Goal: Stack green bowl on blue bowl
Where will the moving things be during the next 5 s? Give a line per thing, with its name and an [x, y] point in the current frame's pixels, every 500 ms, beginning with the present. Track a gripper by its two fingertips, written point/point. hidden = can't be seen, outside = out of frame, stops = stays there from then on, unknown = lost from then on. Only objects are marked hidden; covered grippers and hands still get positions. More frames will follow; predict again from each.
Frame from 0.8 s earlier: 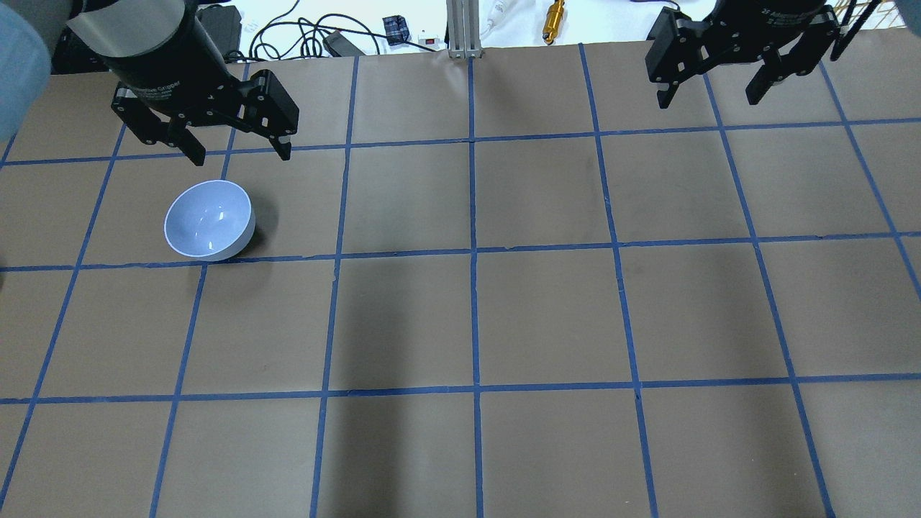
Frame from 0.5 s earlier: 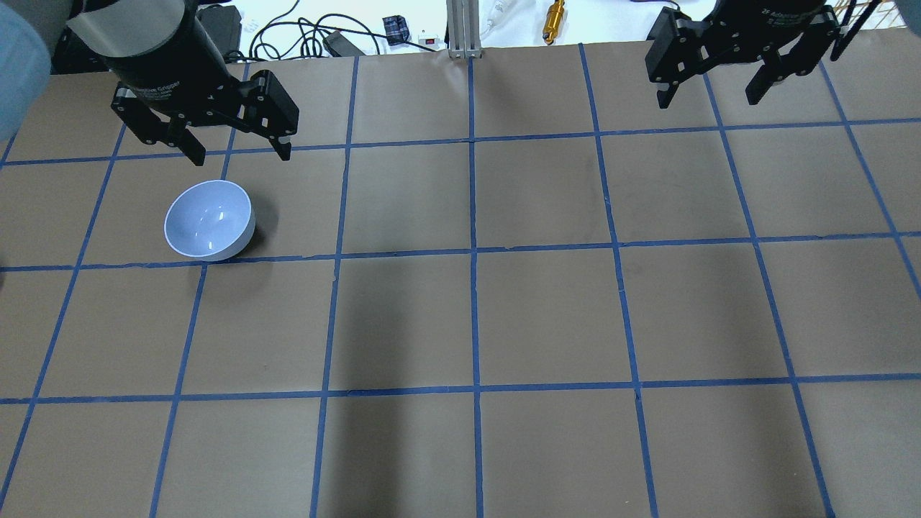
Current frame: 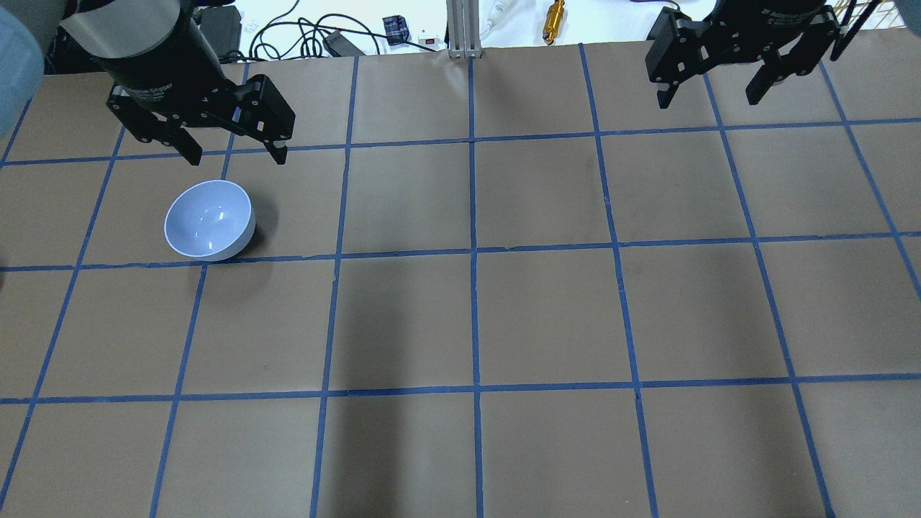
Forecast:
robot's left gripper: [202, 159]/[281, 158] [124, 176]/[199, 183] outside/[20, 228] outside outside outside outside outside outside outside outside

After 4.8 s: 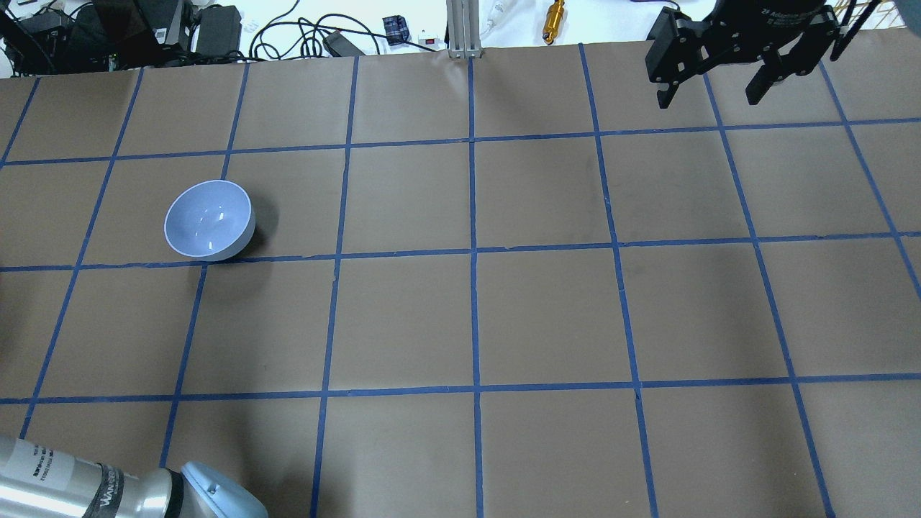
green bowl: hidden hidden hidden [64, 168] [144, 184] [182, 196] [191, 204] [195, 208] [199, 212] stops
robot's left gripper: outside outside outside [68, 201]/[67, 205] [153, 213]/[153, 216] [186, 240]/[186, 243] [191, 242]/[191, 245] [182, 219]/[185, 246] [128, 179]/[138, 233] [89, 171]/[119, 220] [178, 185]/[236, 222]

